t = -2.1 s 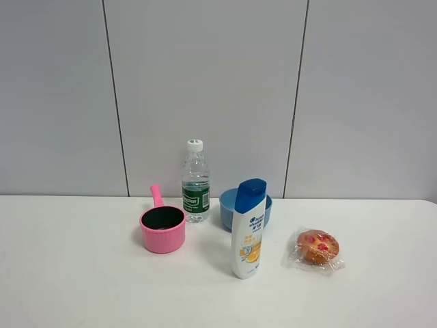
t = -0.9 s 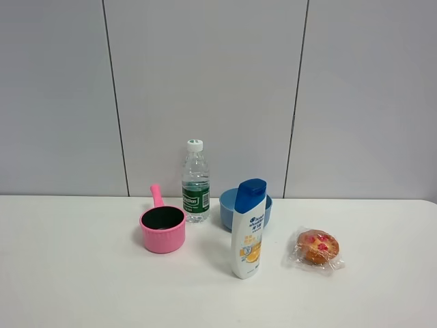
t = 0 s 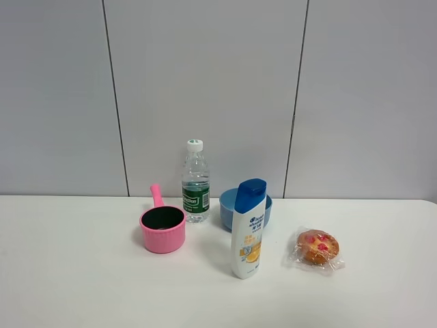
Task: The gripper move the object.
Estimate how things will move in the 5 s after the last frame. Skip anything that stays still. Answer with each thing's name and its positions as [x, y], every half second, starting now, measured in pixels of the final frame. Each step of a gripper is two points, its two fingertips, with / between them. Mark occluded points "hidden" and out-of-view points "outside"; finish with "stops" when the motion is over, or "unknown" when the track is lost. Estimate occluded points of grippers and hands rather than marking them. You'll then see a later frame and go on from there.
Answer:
plastic-wrapped muffin with red topping: [317, 249] [317, 249] [317, 249] [317, 249] [317, 249] [317, 249] [318, 249] [316, 225] [304, 141] [235, 64] [138, 162]
black robot gripper: outside [423, 108]/[436, 120] [354, 200]/[414, 204] [326, 220]/[380, 218] [297, 240]/[345, 232] [294, 250]/[343, 243] [295, 256]/[340, 251] [297, 231]/[331, 226] [282, 149]/[318, 145] [210, 77]/[250, 74] [120, 182]/[149, 174]

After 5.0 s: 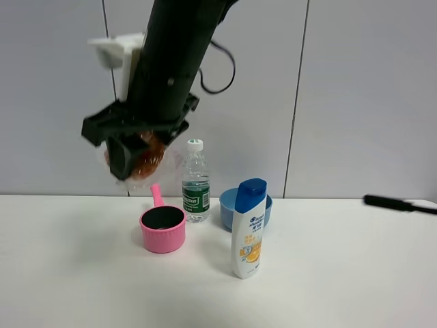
plastic-wrapped muffin with red topping: [138, 156] [140, 230] [150, 249] [150, 263] [148, 265] [148, 271] [148, 277] stops
black robot gripper: [119, 176]/[149, 168] [127, 249]/[151, 237] [139, 269]/[157, 254] [143, 283]/[154, 265] [141, 286]/[152, 267] [140, 293]/[153, 271] [139, 300]/[155, 274] [164, 172]/[186, 147] [189, 45]/[217, 20] outside [393, 67]/[436, 58]

